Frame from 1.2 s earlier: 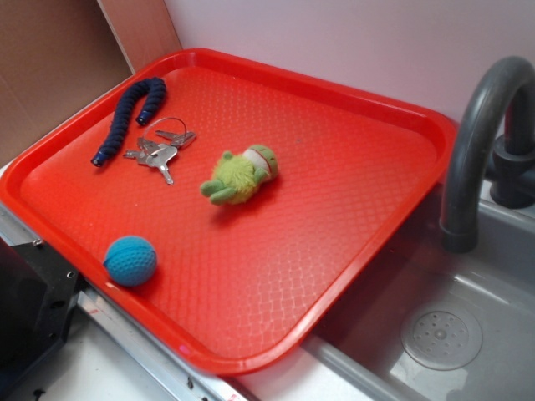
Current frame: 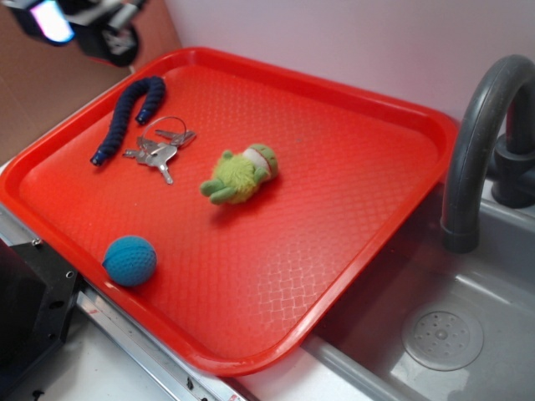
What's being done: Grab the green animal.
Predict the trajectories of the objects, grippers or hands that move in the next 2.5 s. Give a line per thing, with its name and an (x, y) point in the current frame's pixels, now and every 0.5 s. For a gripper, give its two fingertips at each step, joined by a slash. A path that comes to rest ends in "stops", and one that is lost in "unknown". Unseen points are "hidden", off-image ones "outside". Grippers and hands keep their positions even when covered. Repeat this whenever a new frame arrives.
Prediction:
green plush animal: (240, 175) (240, 176) (240, 176) (242, 177) (215, 133) (187, 89)
robot's right gripper: (78, 49)/(127, 64) (195, 106)/(241, 134) (212, 140)/(257, 172) (230, 178)/(270, 212) (238, 182)/(267, 205) (175, 85)/(198, 96)

